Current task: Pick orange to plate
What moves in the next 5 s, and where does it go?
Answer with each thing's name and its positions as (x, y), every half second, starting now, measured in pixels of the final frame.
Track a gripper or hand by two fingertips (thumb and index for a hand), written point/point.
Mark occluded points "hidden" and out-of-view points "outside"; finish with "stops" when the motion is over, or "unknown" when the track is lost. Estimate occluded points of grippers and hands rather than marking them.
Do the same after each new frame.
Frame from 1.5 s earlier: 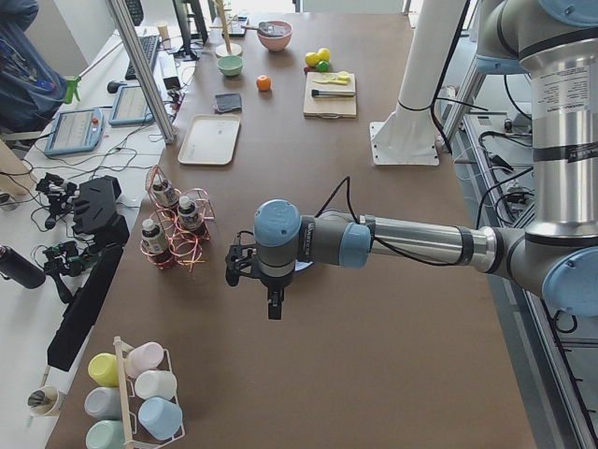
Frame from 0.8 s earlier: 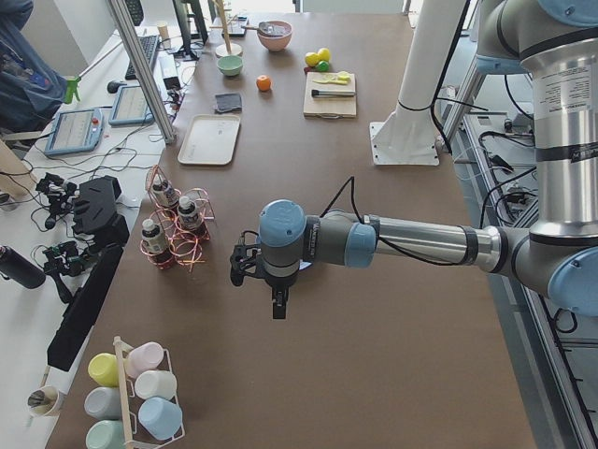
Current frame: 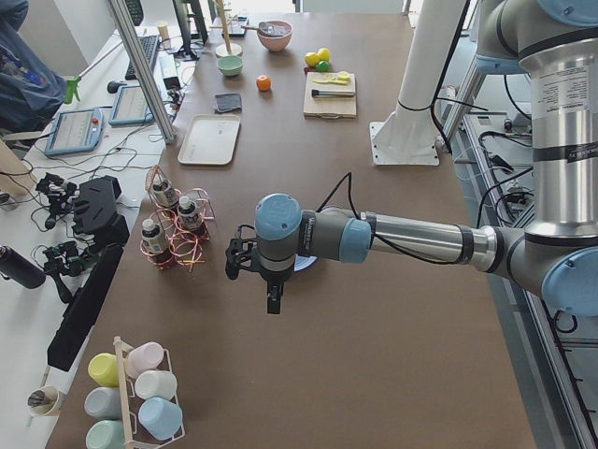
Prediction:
blue plate: (290, 241) (290, 241) (290, 241) (290, 241) (290, 241) (290, 241) (290, 241) (290, 241) (290, 241) (285, 220) (277, 180)
robot's left gripper: (274, 308)/(277, 275) (271, 307)/(275, 273) (270, 306)/(278, 273) (267, 291)/(277, 258) (265, 283)/(272, 252) (271, 284)/(277, 257) (276, 280)/(281, 256) (279, 275)/(282, 261) (280, 276)/(282, 266) (281, 259)/(281, 257) (274, 207)/(274, 206)
robot's right gripper: (295, 7)/outside (296, 8)/outside (296, 10)/(298, 3) (293, 9)/(294, 3) (285, 12)/(284, 6) (282, 26)/(283, 19) (282, 34)/(283, 27) stops

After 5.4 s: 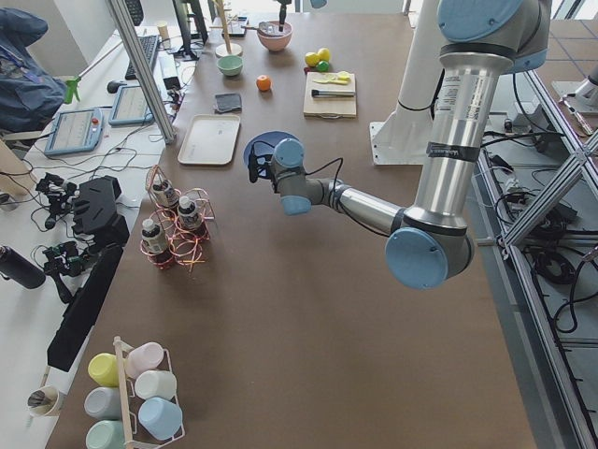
blue plate: (273, 154) (283, 140) stops
robot's left gripper: (274, 183)/(274, 181) (285, 160)/(285, 159) (287, 156)/(287, 155) (283, 158)/(283, 149) (264, 174)/(265, 153) (243, 218)/(250, 194) (236, 266)/(248, 237) (257, 305)/(265, 272) stops
robot's right gripper: (282, 34)/(282, 27) (282, 34)/(283, 27) (282, 34)/(283, 27) (280, 35)/(281, 28) (270, 49)/(271, 41) (261, 64)/(262, 55) (261, 72)/(262, 63) (260, 78)/(261, 68) (261, 87)/(262, 77) (264, 91)/(265, 81) (264, 93)/(265, 84)

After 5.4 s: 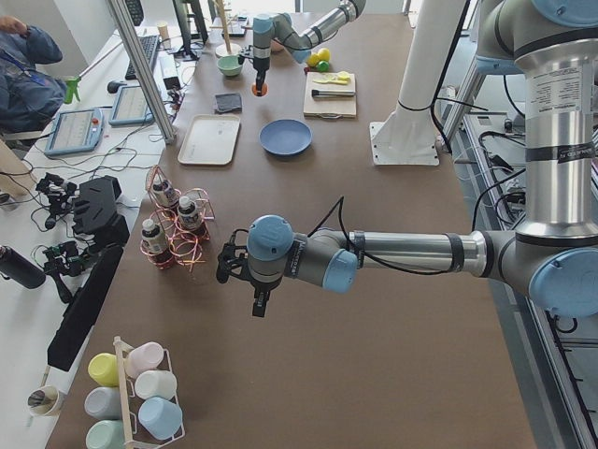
orange: (260, 89) (272, 108) (285, 128) (288, 133) stops
hand on the left: (21, 33)/(27, 32) outside outside outside outside outside outside outside outside outside (74, 90)/(76, 100)
robot's left gripper: (260, 308)/(267, 276) (260, 308)/(267, 276) (262, 309)/(268, 276) (263, 311)/(270, 278) (270, 320)/(274, 287) (280, 338)/(283, 304) (279, 342)/(284, 308) (276, 339)/(281, 306) stops
robot's right gripper: (260, 98)/(262, 90) (269, 124)/(274, 115) (284, 141)/(289, 131) (286, 144)/(291, 134) (278, 137)/(284, 125) (260, 102)/(265, 91) (257, 55)/(258, 44) (275, 24)/(272, 14) (295, 12)/(293, 2) (300, 12)/(299, 3) (300, 12)/(300, 3)

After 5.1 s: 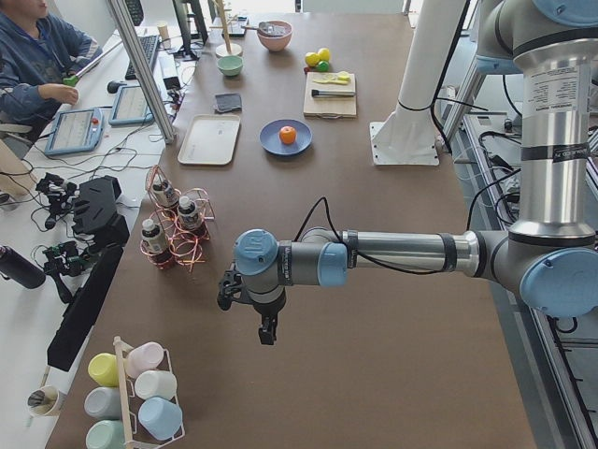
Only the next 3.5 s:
green-handled reacher stick: (93, 65) (81, 54) (68, 44) (67, 41) (80, 48) stops
hand on the left: (74, 90)/(76, 100) (67, 81)/(71, 91) (60, 73)/(66, 82) (58, 71)/(64, 80) (63, 77)/(66, 86) stops

